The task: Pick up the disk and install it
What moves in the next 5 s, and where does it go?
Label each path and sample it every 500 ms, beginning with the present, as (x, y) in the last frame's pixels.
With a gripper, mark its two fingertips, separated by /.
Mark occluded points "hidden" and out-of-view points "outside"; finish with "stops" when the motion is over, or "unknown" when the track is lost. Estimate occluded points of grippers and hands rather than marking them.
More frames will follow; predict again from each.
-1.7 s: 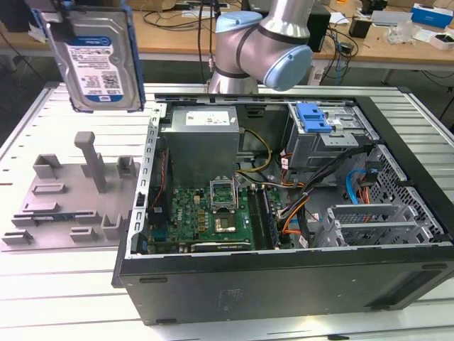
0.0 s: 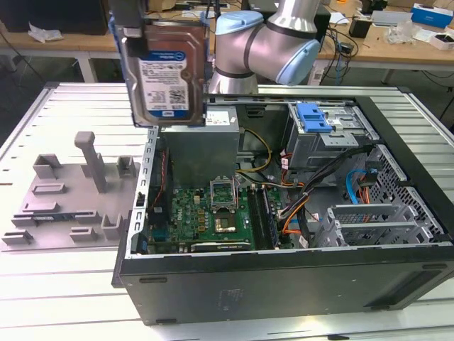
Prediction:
hard disk in blue caddy: (165, 75) (188, 82) (211, 90) (234, 97) (258, 104) (280, 111) (300, 118) (304, 119) (303, 120) (303, 121) (305, 129)
gripper: (137, 45)/(134, 54) (159, 50)/(157, 60) (178, 55)/(177, 66) (200, 62)/(200, 73) (227, 70)/(229, 82) (257, 79)/(261, 92) (278, 87)/(284, 100) (279, 87)/(285, 101) (279, 87)/(285, 101) (278, 89)/(284, 103) (280, 95)/(286, 110)

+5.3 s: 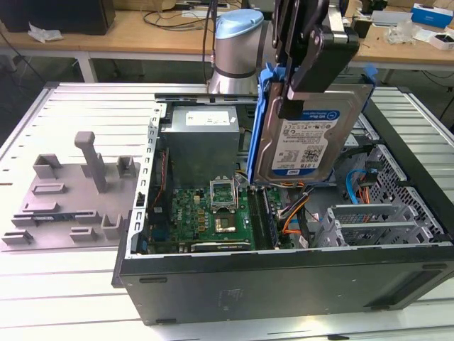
hard disk in blue caddy: (306, 133) (314, 138) (323, 144) (332, 148) (342, 150) (355, 153) (369, 155) (383, 158) (391, 159) (396, 161) (401, 162)
gripper: (281, 99)/(287, 115) (285, 104)/(291, 120) (299, 109)/(306, 125) (306, 115)/(314, 132) (318, 117)/(326, 134) (331, 120)/(340, 138) (348, 123)/(358, 142) (362, 126)/(373, 144) (377, 128)/(388, 146) (389, 130)/(402, 149) (390, 133)/(402, 151)

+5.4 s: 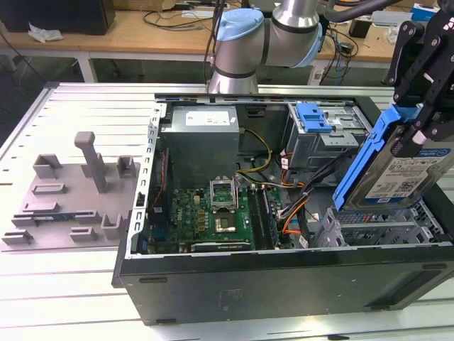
hard disk in blue caddy: (404, 163) (405, 164) (405, 164) (405, 166) (405, 169) (404, 171) (403, 173) (402, 176) (397, 182) (392, 188) (387, 194)
gripper: (390, 133)/(402, 151) (390, 133)/(402, 152) (391, 134)/(403, 152) (392, 135)/(404, 154) (391, 138)/(403, 157) (391, 141)/(403, 159) (390, 144)/(402, 162) (389, 147)/(400, 165) (386, 152)/(397, 171) (381, 160)/(391, 178) (376, 169)/(386, 187)

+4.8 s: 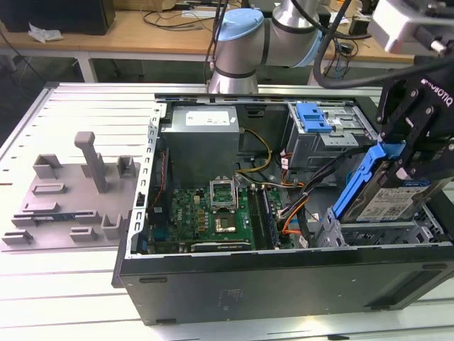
hard disk in blue caddy: (389, 192) (384, 198) (379, 205) (374, 211) (369, 218) (363, 224) (358, 230) stops
gripper: (378, 165)/(388, 183) (374, 173)/(383, 191) (368, 181)/(377, 199) (362, 176)/(379, 210) (362, 176)/(379, 210) (362, 176)/(379, 210) (362, 176)/(379, 210) (359, 172)/(377, 205) (359, 173)/(379, 199) (358, 167)/(379, 188) (354, 160)/(373, 179)

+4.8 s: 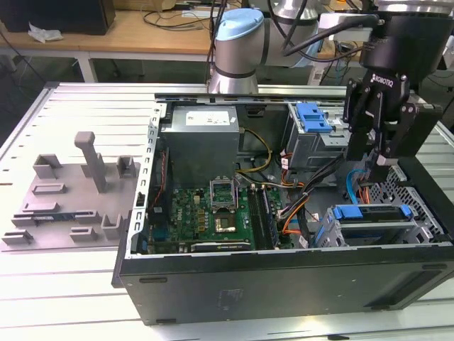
gripper: (354, 160)/(374, 179) (353, 160)/(371, 179) (354, 160)/(372, 177) (353, 160)/(370, 177) (357, 163)/(374, 177) (354, 155)/(371, 165) (352, 150)/(368, 159) (365, 153)/(382, 162) (377, 156)/(395, 166) (370, 148)/(387, 156) (372, 150)/(388, 157)

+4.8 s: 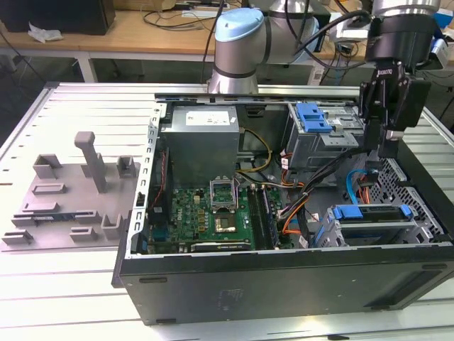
gripper: (371, 148)/(387, 156) (373, 152)/(390, 158) (372, 153)/(387, 159) (372, 157)/(383, 161) (371, 159)/(381, 163) (373, 161)/(379, 163) stops

